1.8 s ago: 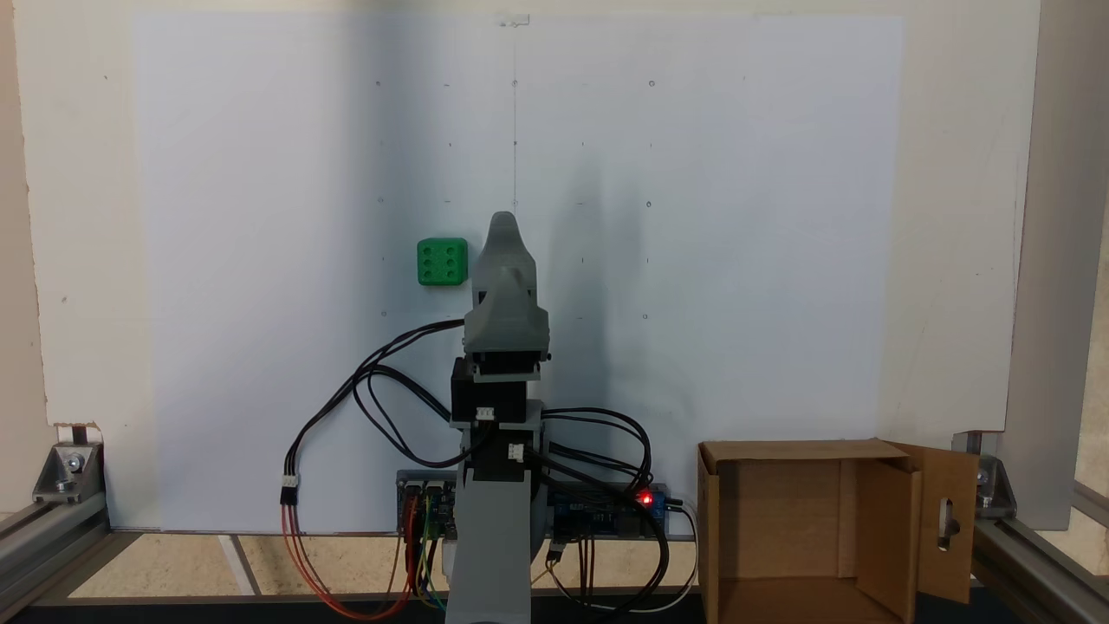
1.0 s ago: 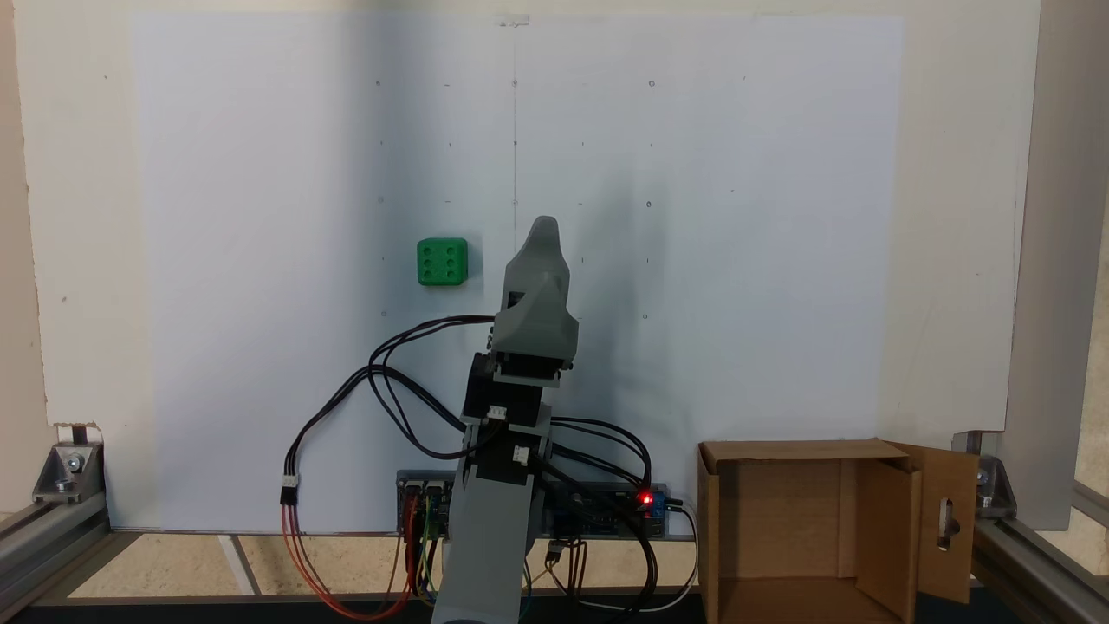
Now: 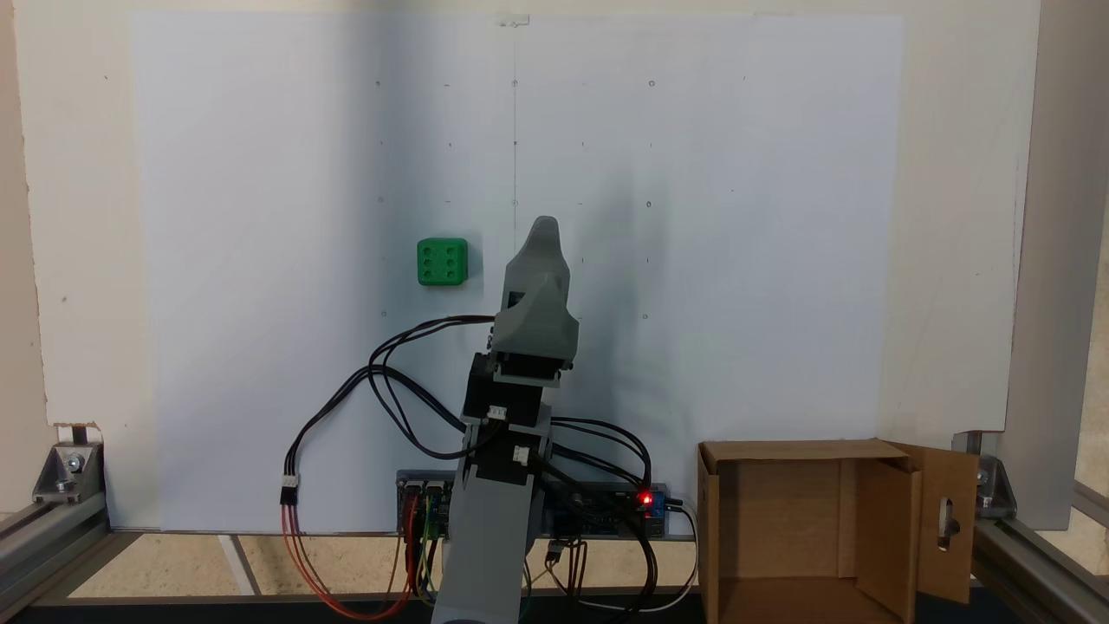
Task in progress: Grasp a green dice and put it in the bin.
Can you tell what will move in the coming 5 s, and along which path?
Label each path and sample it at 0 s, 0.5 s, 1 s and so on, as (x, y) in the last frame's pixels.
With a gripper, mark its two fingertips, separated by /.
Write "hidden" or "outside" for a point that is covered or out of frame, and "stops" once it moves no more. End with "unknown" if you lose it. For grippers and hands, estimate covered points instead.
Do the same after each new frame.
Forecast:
grey robot gripper: (549, 276)/(546, 220) (549, 276)/(546, 220) (545, 240)/(542, 208) (541, 204)/(538, 195) (520, 189)/(519, 199) (445, 234)/(447, 253) (417, 199)/(423, 254) (430, 207)/(429, 279) (438, 217)/(435, 290) (440, 218)/(437, 291) (447, 229)/(440, 300)

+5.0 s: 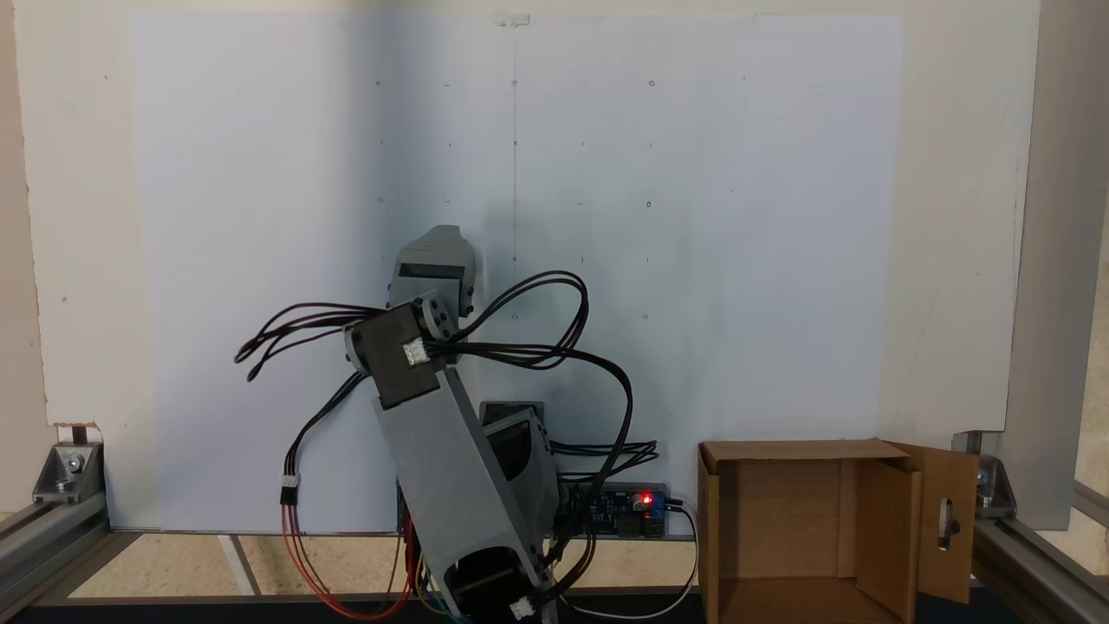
green dice: hidden hidden hidden hidden hidden hidden hidden hidden (821, 466) (803, 520) (806, 521)
grey robot gripper: (447, 229)/(440, 300) (447, 220)/(440, 295) (445, 216)/(439, 292) (444, 212)/(437, 290) (445, 210)/(437, 289) (444, 232)/(438, 285) (446, 243)/(440, 293) (602, 328)/(592, 376) (795, 433)/(782, 479) (814, 521)/(791, 539) (829, 536)/(782, 548)

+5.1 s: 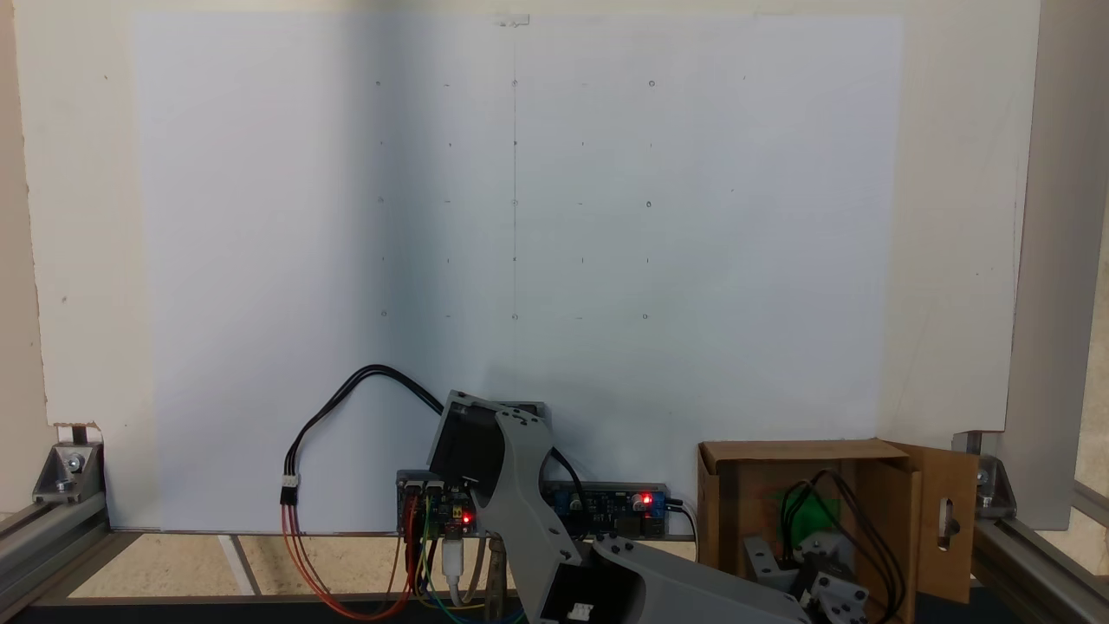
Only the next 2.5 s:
grey robot gripper: (834, 536)/(782, 548) (887, 340)/(855, 361) (695, 153)/(691, 164) (577, 161)/(576, 171) (529, 178)/(529, 178) (520, 216)/(519, 198)

